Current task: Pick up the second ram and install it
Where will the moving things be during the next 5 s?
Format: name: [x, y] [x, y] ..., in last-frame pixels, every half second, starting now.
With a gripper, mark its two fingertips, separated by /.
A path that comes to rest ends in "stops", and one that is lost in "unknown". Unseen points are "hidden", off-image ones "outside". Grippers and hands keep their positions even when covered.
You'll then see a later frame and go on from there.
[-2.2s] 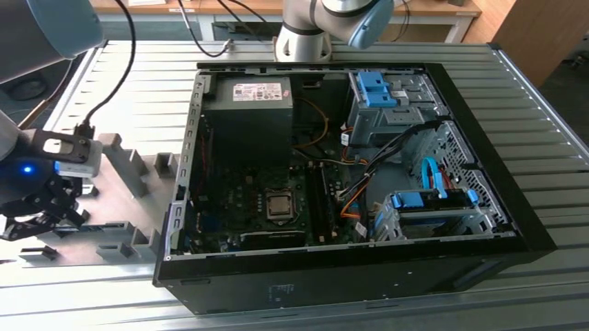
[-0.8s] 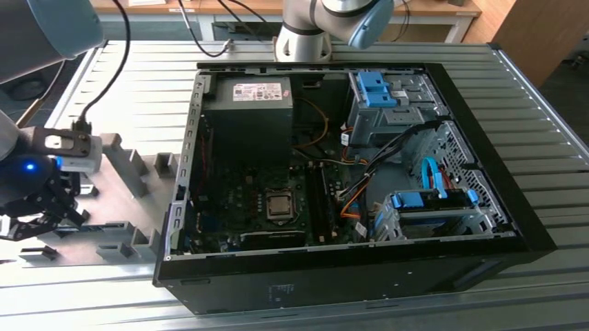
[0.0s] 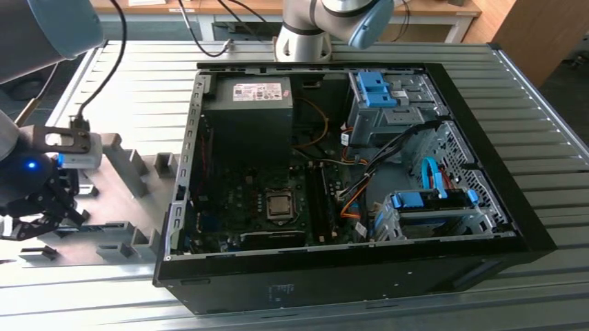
gripper: [85, 230]/[84, 230] [84, 230]/[84, 230] [84, 230]/[84, 230] [83, 232]/[83, 232] [83, 232]/[83, 233] [83, 232]/[83, 233] [85, 227]/[81, 239] [86, 227]/[82, 240] [89, 230]/[85, 242] [92, 231]/[89, 243] [94, 232]/[91, 243]

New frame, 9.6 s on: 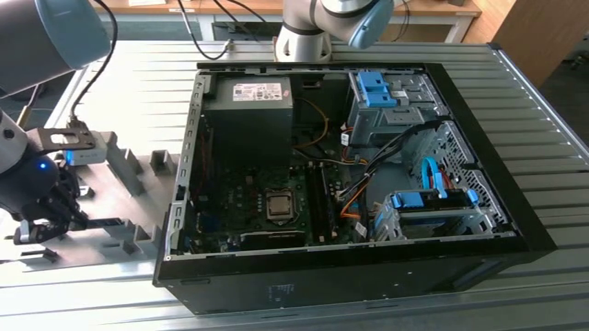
RAM stick: [75, 225] [75, 225] [74, 224] [74, 223] [73, 222] [72, 220] [71, 219] [71, 218] [70, 217] stops
gripper: [89, 232]/[88, 235] [88, 232]/[87, 234] [88, 231]/[87, 234] [87, 230]/[86, 233] [85, 229]/[85, 231] [84, 228]/[84, 230] [84, 227]/[83, 229] [83, 226]/[82, 229] [82, 225]/[81, 227] stops

